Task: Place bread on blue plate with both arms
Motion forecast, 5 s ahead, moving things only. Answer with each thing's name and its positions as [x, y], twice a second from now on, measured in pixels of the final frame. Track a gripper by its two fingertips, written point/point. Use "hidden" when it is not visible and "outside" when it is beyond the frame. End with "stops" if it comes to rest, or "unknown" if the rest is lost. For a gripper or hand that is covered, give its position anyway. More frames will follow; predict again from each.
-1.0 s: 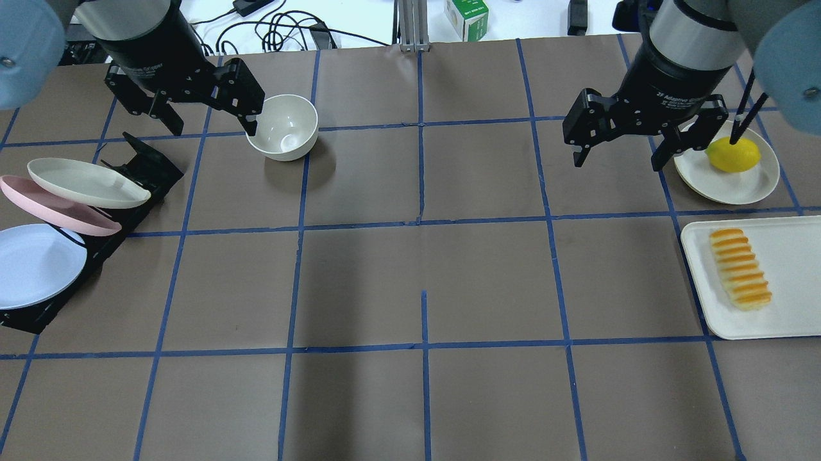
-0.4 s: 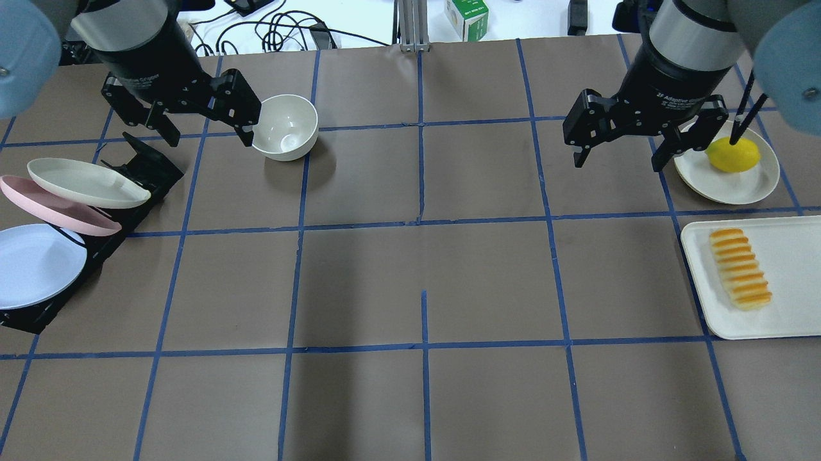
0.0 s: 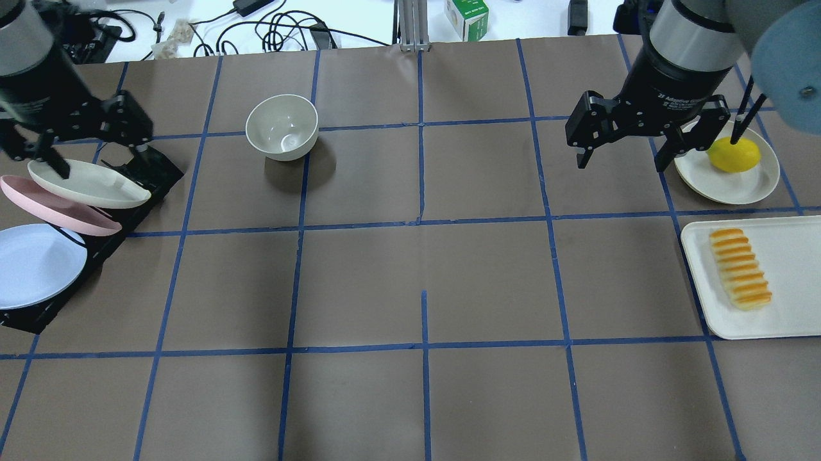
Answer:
ridged golden bread: [740, 268] [740, 268] [740, 268] [740, 268] [740, 268] [740, 268] [740, 268] [742, 265] [755, 247] [756, 204] [699, 172]
blue plate: [28, 266] [28, 266] [28, 266] [28, 266] [28, 266] [28, 267] [28, 271] [23, 271] [7, 277] [8, 289] [111, 261]
robot's left gripper: [65, 177]/[138, 166] outside outside outside outside outside outside outside outside outside [11, 287]/[11, 287]
robot's right gripper: [582, 164]/[653, 168] [598, 166]/[668, 172] [686, 181]/[751, 186] [732, 224]/[790, 224] [730, 253]/[783, 251] [721, 265]/[771, 264] [716, 271]/[766, 270] [717, 268]/[762, 268] [741, 257]/[754, 257] [749, 202]/[759, 202] [692, 164]/[700, 165]

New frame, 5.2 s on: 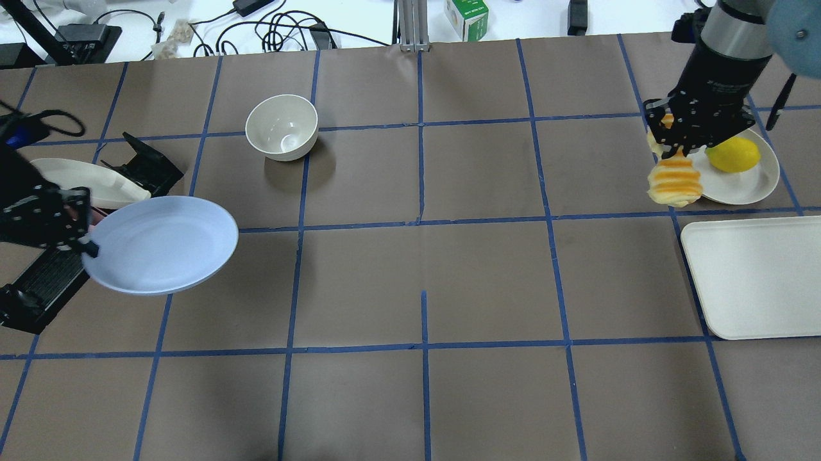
ridged golden bread: [672, 165] [629, 171] [603, 177] [550, 189] [476, 209] [421, 228] [410, 238] [414, 242] [420, 237] stops
blue plate: [160, 245] [328, 226] [392, 227] [415, 228] stops
robot's left gripper: [93, 258]/[93, 258] [277, 230]/[277, 230] [355, 236]/[355, 236] [357, 213]/[376, 206] [271, 160]/[325, 153] [202, 139]/[268, 142] [204, 148]/[270, 153] [207, 155]/[272, 160] [204, 152]/[270, 157] [201, 150]/[267, 155] [193, 144]/[258, 145]
robot's right gripper: [665, 163]/[672, 164] [622, 167]/[630, 168] [606, 172]/[613, 173] [554, 177]/[561, 178] [470, 195]/[476, 196] [416, 216]/[422, 217] [408, 232]/[413, 232] [404, 239]/[420, 239] [388, 228]/[434, 229] [417, 208]/[466, 210] [503, 154]/[562, 159]

